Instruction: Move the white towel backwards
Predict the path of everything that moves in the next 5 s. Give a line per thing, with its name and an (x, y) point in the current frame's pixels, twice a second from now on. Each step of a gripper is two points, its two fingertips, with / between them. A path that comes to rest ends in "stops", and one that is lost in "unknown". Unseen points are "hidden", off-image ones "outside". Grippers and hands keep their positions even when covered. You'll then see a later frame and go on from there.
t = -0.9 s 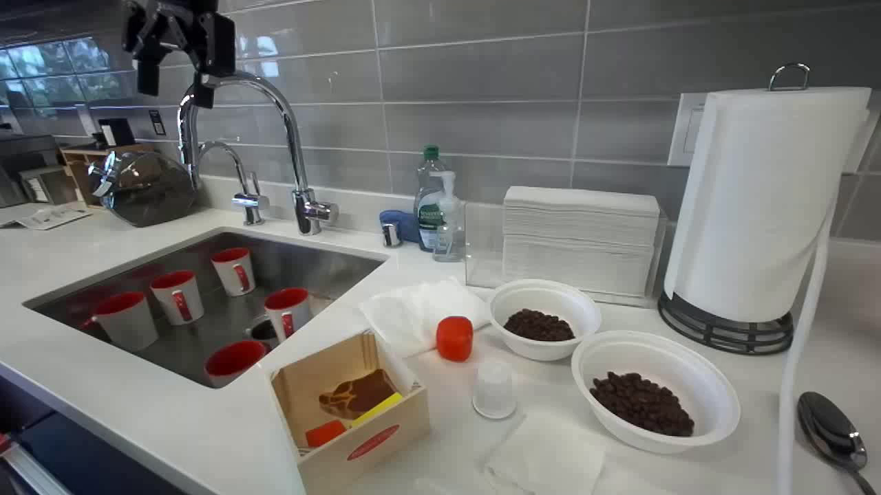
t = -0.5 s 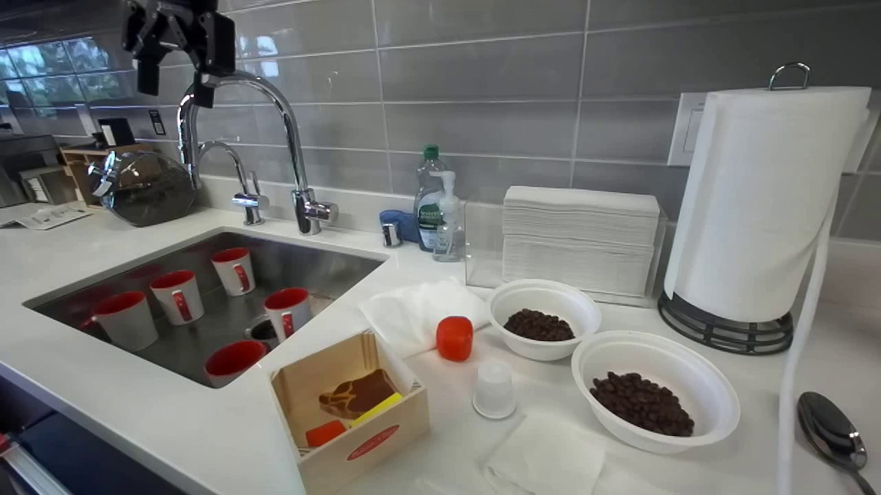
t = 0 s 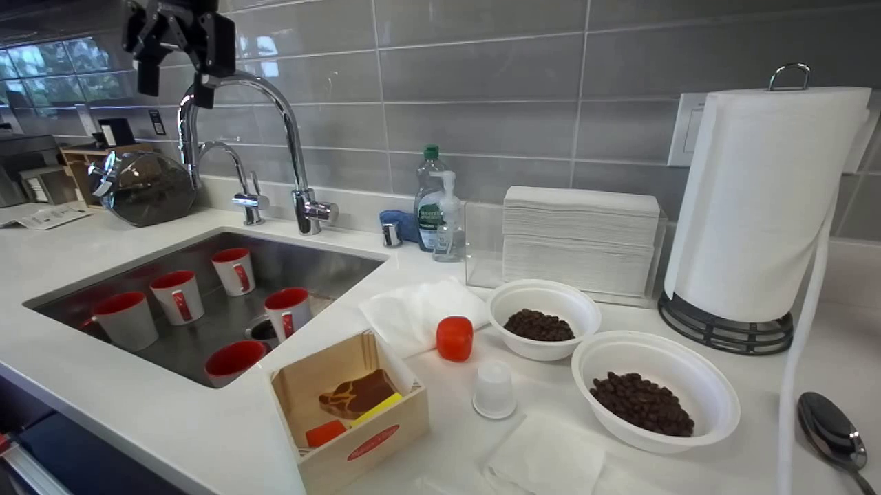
white paper towel: (545, 458) (545, 458) (545, 458) (545, 458) (545, 458) (545, 458) (545, 458) (545, 458) (547, 460) (543, 451) (526, 420)
gripper: (201, 107)/(150, 95) (232, 121)/(183, 104) (357, 153)/(309, 125) (448, 218)/(389, 191) (537, 341)/(459, 307) (575, 463)/(489, 400) outside/(518, 424) outside/(524, 425) (577, 490)/(541, 442) (557, 426)/(557, 425) (532, 385)/(532, 385)

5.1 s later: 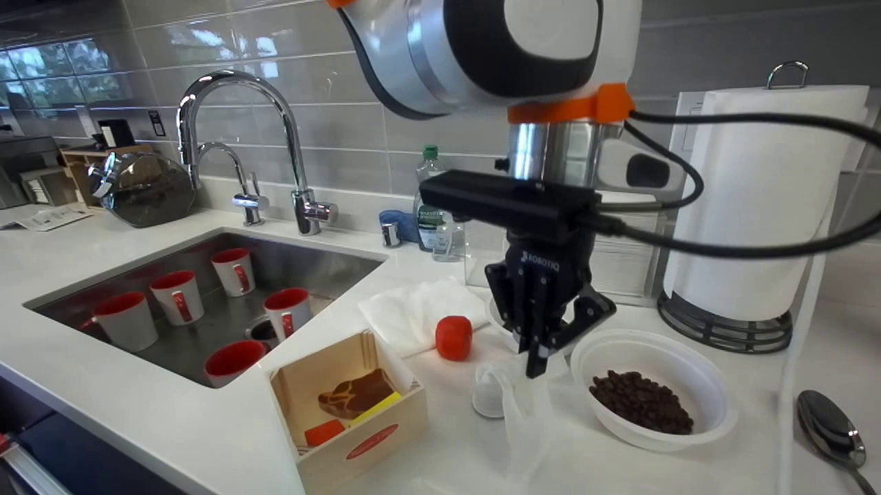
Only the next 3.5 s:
white paper towel: (523, 415) (473, 302) (420, 272) (423, 263) (437, 277) (437, 288) (437, 294) (438, 299)
gripper: (531, 372)/(531, 372) (476, 275)/(476, 275) (418, 246)/(418, 246) (416, 236)/(416, 236) (431, 260)/(431, 260) (427, 278)/(425, 278) (433, 285)/(403, 281) (410, 249)/(369, 239)

